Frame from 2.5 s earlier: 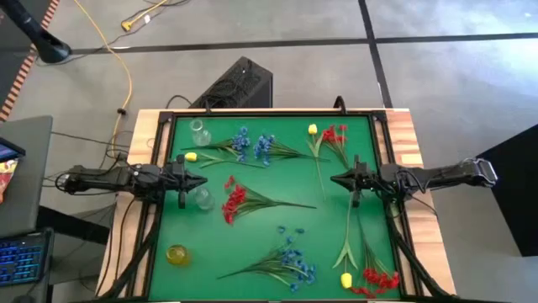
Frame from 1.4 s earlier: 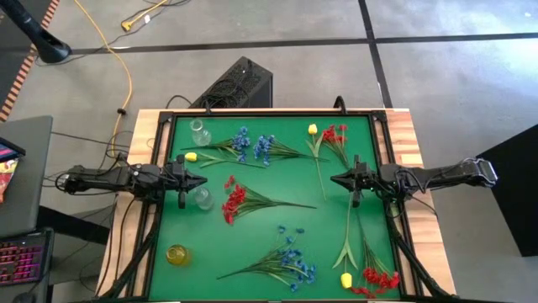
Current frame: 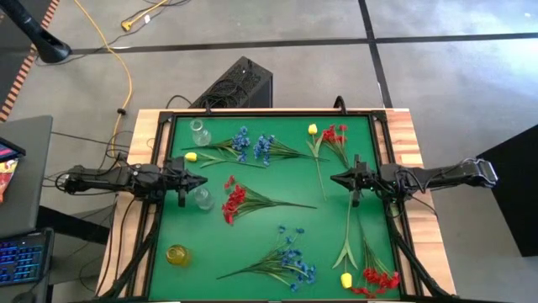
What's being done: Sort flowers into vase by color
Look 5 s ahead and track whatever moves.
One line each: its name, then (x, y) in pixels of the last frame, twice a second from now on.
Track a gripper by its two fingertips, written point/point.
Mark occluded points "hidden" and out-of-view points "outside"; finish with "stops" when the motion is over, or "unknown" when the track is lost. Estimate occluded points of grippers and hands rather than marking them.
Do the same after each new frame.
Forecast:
red flower bunch: (251, 201) (251, 201) (251, 201) (251, 201) (251, 201) (251, 201) (251, 201) (251, 199) (246, 183) (224, 152) (187, 125)
robot's left gripper: (207, 180)/(207, 180) (210, 178)/(210, 178) (228, 176)/(228, 176) (260, 179)/(260, 179) (280, 192)/(279, 197) (277, 194)/(275, 204) (274, 197)/(273, 206) (269, 199)/(268, 205) (268, 190)/(268, 190) (241, 147)/(241, 147) (202, 103)/(202, 104)
robot's right gripper: (331, 178)/(331, 177) (330, 176)/(331, 175) (334, 169)/(334, 168) (329, 178)/(329, 176) (323, 179)/(323, 178) (322, 182)/(322, 174) stops

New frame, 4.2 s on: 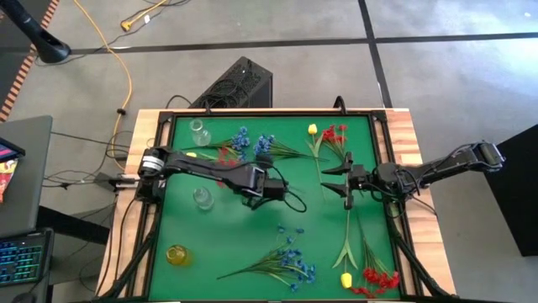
red flower bunch: (242, 174) (212, 137) (170, 117) (128, 96) (120, 94) (134, 104) (132, 106) (129, 107) stops
robot's left gripper: (261, 175)/(261, 175) (229, 130)/(229, 130) (185, 98)/(185, 99) (155, 89)/(155, 90) (156, 104)/(156, 104) (160, 106)/(160, 106) (161, 103)/(161, 103) (155, 108)/(155, 108) stops

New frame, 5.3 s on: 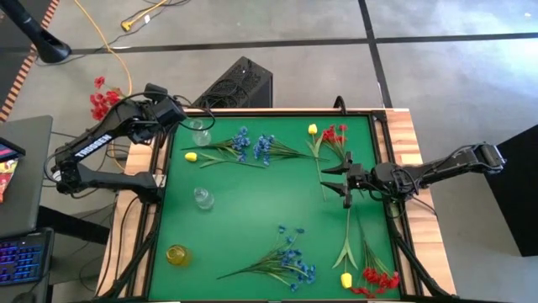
red flower bunch: (124, 107) (126, 108) (137, 108) (148, 108) (159, 107) (167, 108) (169, 111) (174, 99) (181, 78) (185, 62) (173, 68)
robot's left gripper: (151, 109)/(151, 109) (156, 110)/(156, 110) (163, 111)/(163, 111) (174, 113)/(174, 113) (186, 114)/(186, 114) (194, 117)/(194, 117) (195, 117)/(195, 117) (198, 117)/(195, 123) (194, 104)/(193, 119) (179, 116)/(183, 133) (196, 117)/(204, 131)
robot's right gripper: (320, 183)/(321, 172) (320, 179)/(321, 168) (286, 149)/(289, 140) (244, 133)/(245, 122) (223, 136)/(223, 126) (224, 138)/(225, 127) (225, 136)/(226, 131) (227, 133)/(227, 132) (233, 117)/(233, 116) (224, 104)/(224, 104) (214, 122)/(214, 121)

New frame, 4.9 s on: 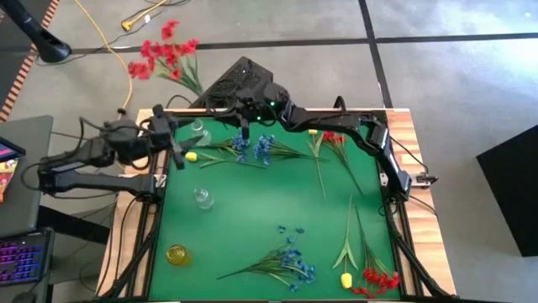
red flower bunch: (174, 66) (171, 74) (172, 74) (173, 75) (174, 80) (176, 88) (180, 90) (185, 88) (180, 89) (174, 90) (185, 89)
robot's left gripper: (196, 119)/(202, 134) (202, 115)/(208, 128) (210, 107)/(216, 119) (204, 107)/(208, 114) (209, 112)/(209, 112) (209, 112)/(209, 112) (206, 114)/(206, 114) (194, 107)/(194, 107) (191, 106)/(191, 106) (191, 108)/(191, 108) (195, 109)/(195, 109)
robot's right gripper: (215, 119)/(215, 118) (213, 126)/(212, 125) (212, 127)/(212, 126) (212, 127)/(212, 126) (213, 130)/(212, 128) (214, 129)/(213, 125) (232, 127)/(229, 120) (247, 144)/(246, 133) (274, 157)/(271, 145) (282, 181)/(280, 165) (282, 183)/(282, 168)

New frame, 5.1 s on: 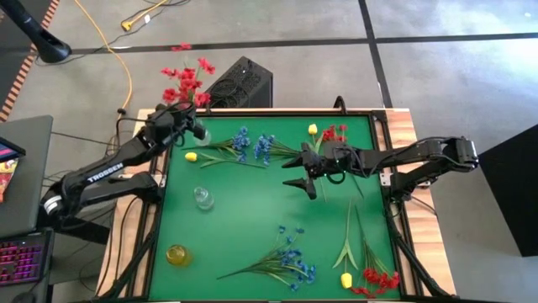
red flower bunch: (187, 89) (190, 91) (196, 101) (200, 104) (206, 103) (207, 101) stops
robot's left gripper: (196, 109)/(196, 109) (198, 112)/(198, 112) (196, 120)/(201, 123) (194, 135)/(199, 140) (199, 143)/(203, 148) (204, 150)/(205, 157) (209, 168)/(205, 175) (213, 178)/(210, 187) stops
robot's right gripper: (282, 183)/(282, 168) (283, 184)/(282, 168) (283, 183)/(282, 168) (283, 183)/(283, 168) (285, 185)/(285, 171) (285, 185)/(285, 170) (288, 198)/(287, 183) (324, 189)/(331, 176) (343, 168)/(354, 160) (345, 171)/(355, 165) (350, 172)/(350, 172)

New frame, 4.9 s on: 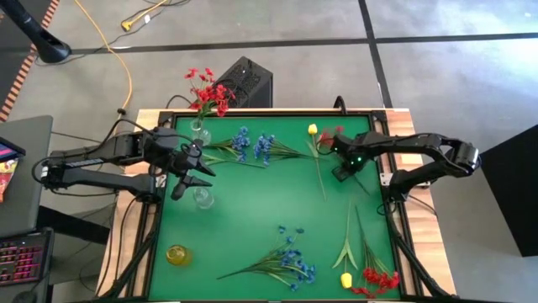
red flower bunch: (338, 152) (331, 146) (314, 127) (288, 123) (268, 143) (247, 162) (246, 160) stops
robot's left gripper: (214, 176)/(212, 185) (213, 178)/(210, 186) (215, 177)/(212, 186) (240, 176)/(238, 184) (255, 178)/(254, 187) (256, 175)/(255, 184) (256, 176)/(255, 184) (256, 171)/(256, 179) (256, 172)/(256, 177) stops
robot's right gripper: (349, 172)/(351, 171) (346, 166)/(347, 166) (331, 142)/(331, 141) (297, 153)/(297, 153) (273, 179)/(273, 178) (259, 187)/(259, 186) (256, 184)/(256, 183) (256, 179)/(256, 178) (256, 179)/(256, 178) (256, 181)/(256, 180) (257, 186)/(256, 177)

